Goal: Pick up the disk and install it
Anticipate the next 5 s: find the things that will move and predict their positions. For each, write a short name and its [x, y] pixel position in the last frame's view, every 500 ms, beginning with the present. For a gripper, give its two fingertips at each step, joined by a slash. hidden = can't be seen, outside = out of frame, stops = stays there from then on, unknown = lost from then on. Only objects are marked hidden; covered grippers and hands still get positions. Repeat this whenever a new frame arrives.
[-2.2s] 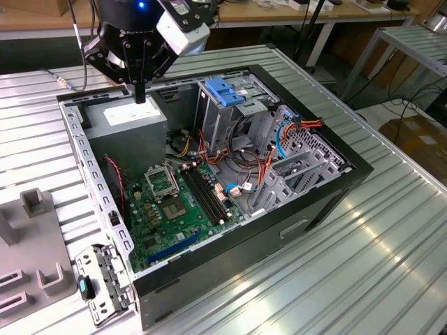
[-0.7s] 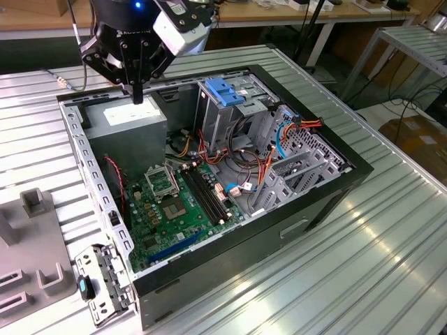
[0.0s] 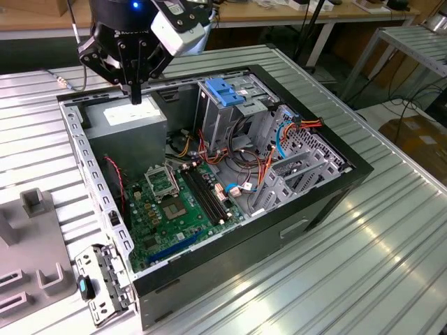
gripper: [136, 103]/[136, 103] [135, 103]/[135, 103] [135, 103]/[134, 104] [134, 104]/[133, 104] [132, 104]/[132, 104] [130, 104]/[129, 105] [126, 105]/[125, 105] [122, 106]/[122, 106] [120, 107]/[119, 107] [116, 107]/[116, 107] [114, 108]/[113, 108]

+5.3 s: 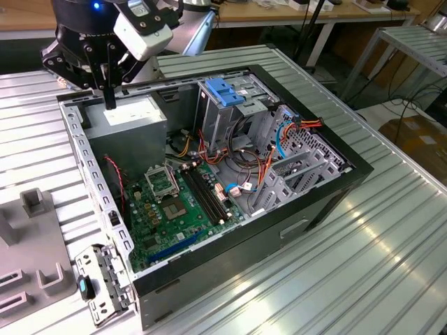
gripper: [111, 108]/[111, 109] [108, 109]/[107, 109] [105, 110]/[104, 110] [102, 110]/[101, 111] [98, 111]/[98, 111] [96, 112]/[95, 112] [93, 112]/[93, 112] [90, 113]/[90, 113] [87, 114]/[87, 114] [85, 114]/[84, 114] [82, 115]/[81, 115]

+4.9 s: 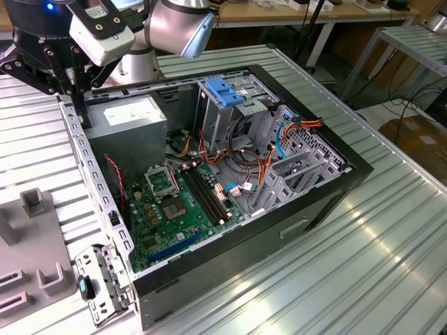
gripper: [82, 115]/[82, 115] [80, 115]/[79, 115] [77, 116]/[77, 116] [74, 116]/[73, 117] [71, 117]/[71, 117] [68, 118]/[68, 118] [65, 118]/[65, 118] [62, 119]/[62, 119] [59, 120]/[58, 120] [56, 120]/[55, 120] [52, 121]/[52, 121]

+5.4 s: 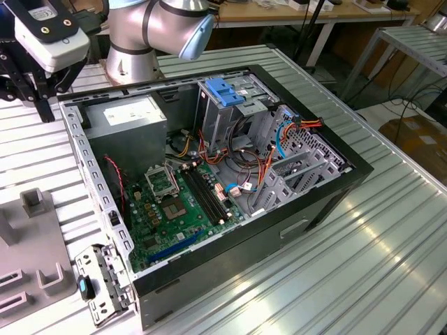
gripper: [50, 122]/[49, 122] [47, 122]/[47, 122] [41, 123]/[40, 123] [37, 124]/[36, 124] [33, 125]/[33, 125] [24, 125]/[24, 126] [17, 127]/[16, 127] [8, 128]/[8, 128] [2, 129]/[1, 129] outside outside

